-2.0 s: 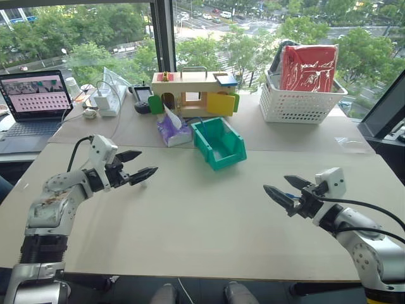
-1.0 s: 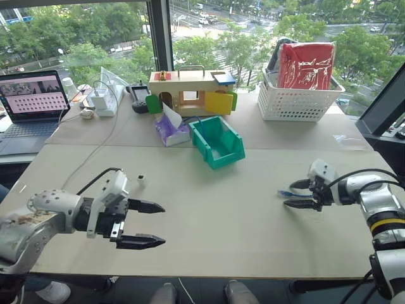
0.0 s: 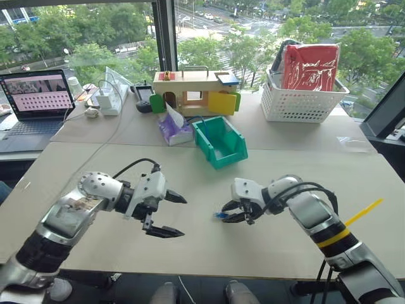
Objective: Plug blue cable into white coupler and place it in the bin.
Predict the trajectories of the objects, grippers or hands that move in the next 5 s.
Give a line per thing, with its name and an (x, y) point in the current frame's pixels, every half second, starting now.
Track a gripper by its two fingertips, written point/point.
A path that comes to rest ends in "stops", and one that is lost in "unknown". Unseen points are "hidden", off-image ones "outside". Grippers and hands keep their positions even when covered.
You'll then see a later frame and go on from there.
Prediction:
blue ethernet cable: (249, 210) (249, 210) (249, 210) (252, 209) (259, 199) (259, 198) (257, 197) (251, 194) (266, 189) (262, 186) (261, 187)
left gripper: (187, 203)/(185, 234) (209, 203)/(207, 232) (211, 209)/(212, 232) (221, 214)/(222, 218) (234, 208)/(235, 212) (234, 207)/(236, 212) (233, 207)/(236, 214) (231, 204)/(240, 217) (182, 209)/(196, 227) (136, 191)/(158, 195) (140, 180)/(153, 178)
right gripper: (221, 210)/(221, 220) (243, 183)/(240, 210) (274, 191)/(265, 216) (277, 194)/(266, 215) (251, 216)/(244, 219) (240, 200)/(237, 200) (240, 199)/(237, 198) (240, 201)/(237, 199) (252, 196)/(249, 194) (249, 193)/(247, 191) (249, 193)/(246, 191)

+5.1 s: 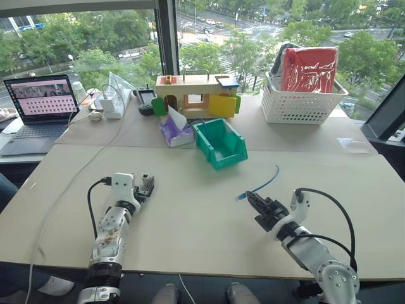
blue ethernet cable: (261, 187) (267, 183) (279, 171) (263, 185) (264, 188) (263, 185) (260, 185) (256, 186) (251, 191) (252, 191) (272, 161)
white coupler: (146, 180) (173, 186) (228, 209) (237, 210) (238, 210) (238, 210) (238, 212) (238, 214) (236, 219) (236, 220) (252, 188)
left gripper: (142, 179)/(154, 177) (175, 182)/(181, 186) (230, 205)/(234, 215) (237, 206)/(242, 215) (238, 206)/(243, 215) (237, 207)/(243, 216) (238, 208)/(243, 218) (237, 211)/(243, 220) (234, 216)/(241, 225) (235, 216)/(242, 225) (225, 203)/(241, 221)
right gripper: (249, 193)/(246, 191) (253, 191)/(251, 189) (260, 184)/(257, 182) (249, 197)/(246, 196) (251, 199)/(248, 198) (250, 199)/(246, 199) (247, 201)/(244, 202) (246, 204)/(242, 204) (244, 209)/(240, 209) (244, 208)/(240, 209) (265, 174)/(261, 174)

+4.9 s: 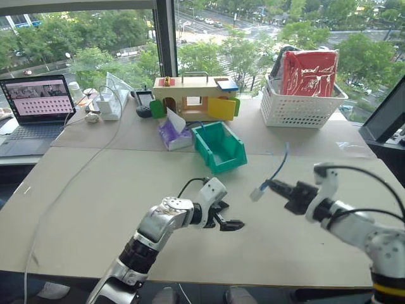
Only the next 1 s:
blue ethernet cable: (278, 170) (232, 102) (214, 132)
white coupler: (256, 195) (226, 139) (227, 152)
left gripper: (228, 206)/(245, 224) (200, 187)/(217, 200) (184, 172)/(203, 181)
right gripper: (270, 181)/(266, 182) (232, 125)/(228, 126) (237, 113)/(221, 125)

